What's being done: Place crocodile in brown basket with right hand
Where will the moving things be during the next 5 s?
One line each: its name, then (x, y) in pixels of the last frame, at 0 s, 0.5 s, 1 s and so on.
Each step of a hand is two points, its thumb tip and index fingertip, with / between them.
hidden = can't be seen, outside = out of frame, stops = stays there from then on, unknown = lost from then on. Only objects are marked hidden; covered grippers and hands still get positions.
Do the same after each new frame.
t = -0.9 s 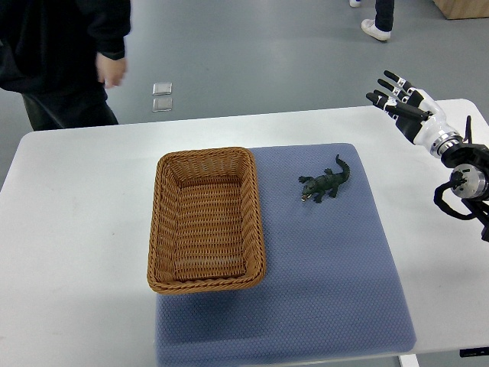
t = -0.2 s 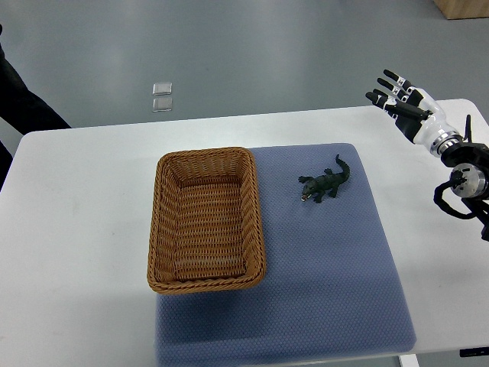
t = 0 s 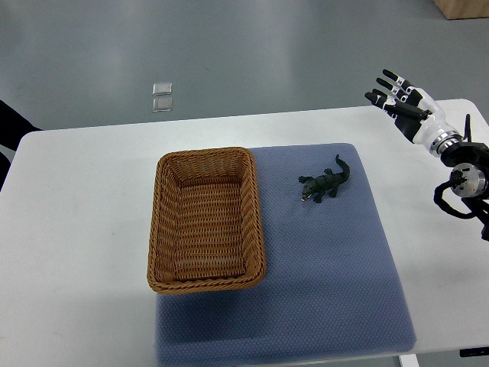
white and black robot hand: (366, 95)/(384, 71) (361, 97)/(377, 71) (339, 101)/(350, 64) (313, 135)/(306, 83) (318, 170)/(290, 122) (328, 186)/(290, 146) (332, 187)/(296, 155) (336, 189)/(302, 163) (339, 190)/(308, 171) (338, 193)/(312, 176) (337, 188)/(314, 172)

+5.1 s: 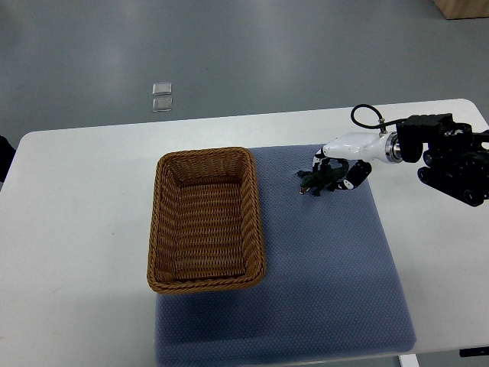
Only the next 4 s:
dark green toy crocodile: (323, 175) (309, 149) (264, 149) (211, 177) (197, 202) (203, 245) stops
white and black robot hand: (337, 187)/(314, 171) (322, 161)/(302, 142) (278, 159)/(257, 141) (234, 185)/(200, 168) (217, 205)/(180, 194) (224, 207)/(173, 182) (247, 137)/(218, 86) (313, 110)/(320, 67) (333, 103)/(349, 69)

